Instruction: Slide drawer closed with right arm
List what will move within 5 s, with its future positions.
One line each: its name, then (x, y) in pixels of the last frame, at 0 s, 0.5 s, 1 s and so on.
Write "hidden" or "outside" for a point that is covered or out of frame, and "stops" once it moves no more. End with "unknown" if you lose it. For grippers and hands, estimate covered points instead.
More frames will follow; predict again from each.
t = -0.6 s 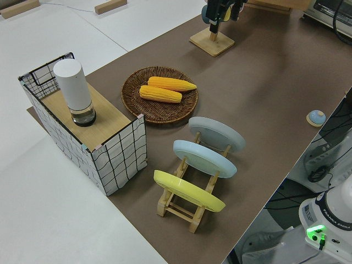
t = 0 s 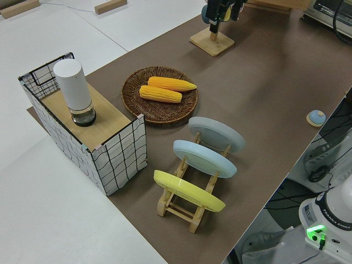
wooden drawer: (281, 3) (281, 3) (281, 3) (281, 3) (281, 3) (281, 3) (281, 3) (281, 3) (278, 2) (273, 2) (271, 2)

